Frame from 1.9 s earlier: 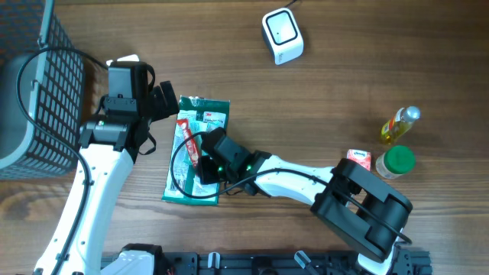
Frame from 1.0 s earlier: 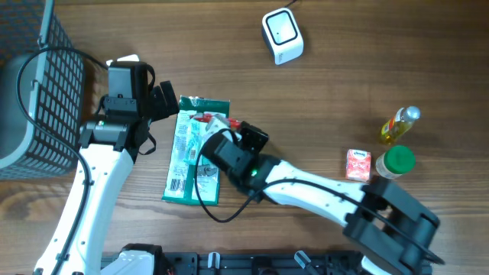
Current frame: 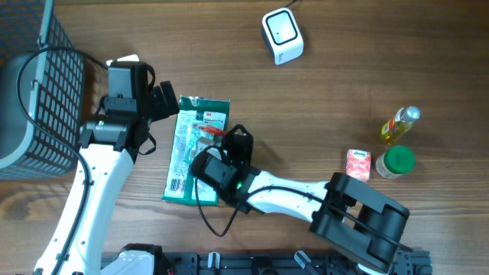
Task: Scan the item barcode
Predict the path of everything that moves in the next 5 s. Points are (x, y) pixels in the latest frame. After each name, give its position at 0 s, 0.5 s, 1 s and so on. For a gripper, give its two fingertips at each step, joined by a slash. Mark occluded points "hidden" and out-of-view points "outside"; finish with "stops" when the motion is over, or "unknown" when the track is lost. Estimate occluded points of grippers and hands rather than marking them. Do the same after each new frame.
red stick sachet: (216, 131) (242, 123) (242, 125) (242, 125) (242, 125) (242, 125) (245, 127) (268, 144) (275, 149) hidden hidden
robot's right gripper: (237, 142)/(239, 126) (232, 143)/(237, 124) (255, 107)/(262, 104) (231, 98)/(231, 98) (227, 94)/(227, 94) (228, 93)/(228, 93) (228, 105)/(229, 105) (268, 125)/(268, 125) (273, 159)/(276, 159) (257, 167)/(259, 167) (253, 122)/(262, 121)

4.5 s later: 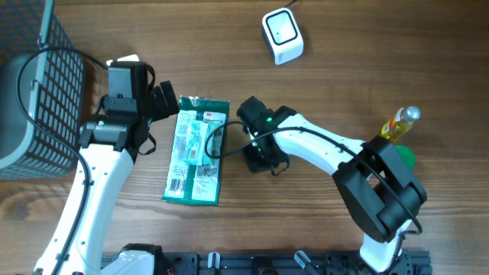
red stick sachet: hidden hidden hidden (279, 142) (279, 143) (278, 142) (277, 141) (268, 127) (260, 137) (261, 143) (262, 144)
robot's right gripper: (257, 167)/(259, 167) (253, 122)/(262, 121) (286, 145)/(296, 142) (290, 156)/(299, 154) (288, 156)/(299, 154) (284, 157)/(294, 155) (284, 156)/(285, 156) (285, 138)/(286, 138) (277, 154)/(277, 154) (271, 153)/(282, 143) (265, 131)/(284, 121)

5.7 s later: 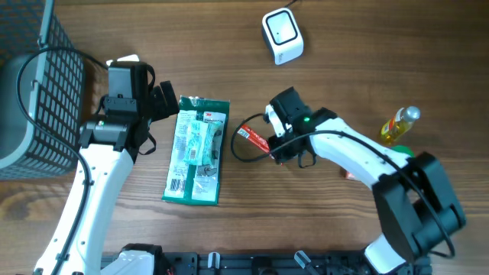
red stick sachet: (262, 144) (262, 144) (262, 144) (261, 144) (270, 137) (263, 112) (261, 124) (278, 69) (294, 26) (305, 27) (300, 40)
robot's right gripper: (272, 153)/(285, 146) (268, 158)/(282, 149) (267, 158)/(284, 148) (268, 153)/(282, 146) (276, 149)/(277, 149) (278, 127)/(279, 126) (282, 128)/(282, 128) (310, 25)/(310, 25) (308, 32)/(308, 32) (317, 30)/(317, 30) (307, 46)/(307, 46)

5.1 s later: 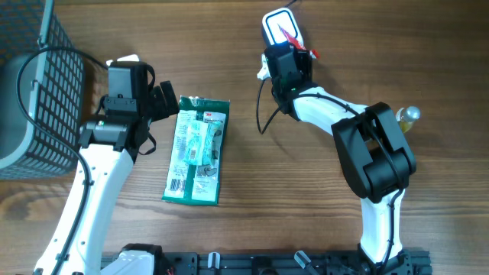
red stick sachet: (299, 43) (291, 55) (305, 92) (332, 137) stops
small teal wipes packet: (200, 143) (200, 143) (200, 143) (200, 143) (200, 143) (200, 143) (212, 141) (235, 136) (229, 136) (229, 138) (229, 141)
robot's right gripper: (306, 53)/(306, 53) (309, 54)/(309, 53) (320, 114)/(320, 114) (312, 143)/(334, 145) (206, 128)/(226, 126) (203, 134)/(214, 133) (224, 117)/(224, 117) (240, 123)/(255, 128) (225, 143)/(237, 146) (219, 110)/(226, 111) (233, 129)/(240, 129)

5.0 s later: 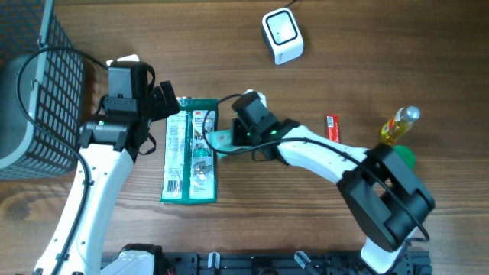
small teal wipes packet: (229, 141) (238, 137) stops
robot's right gripper: (233, 129)/(240, 129) (233, 108)/(233, 108) (219, 140)/(219, 140) (217, 121)/(218, 121) (228, 128)/(228, 128) (222, 117)/(222, 117) (221, 150)/(221, 150) (217, 149)/(217, 149) (234, 127)/(234, 127) (238, 124)/(238, 124) (248, 147)/(249, 147)

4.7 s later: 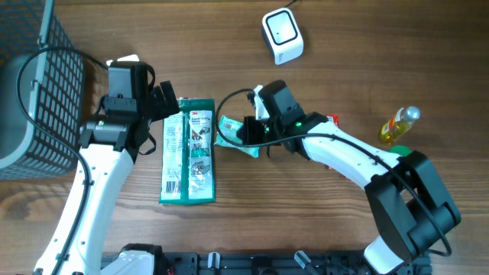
robot's right gripper: (238, 135)/(239, 135) (252, 148)/(252, 148) (246, 127)/(276, 129) (251, 123)/(285, 126) (251, 123)/(285, 126) (251, 123)/(285, 126) (251, 123)/(285, 126) (251, 123)/(285, 126) (251, 119)/(281, 126) (253, 127)/(278, 133) (250, 137)/(270, 141)

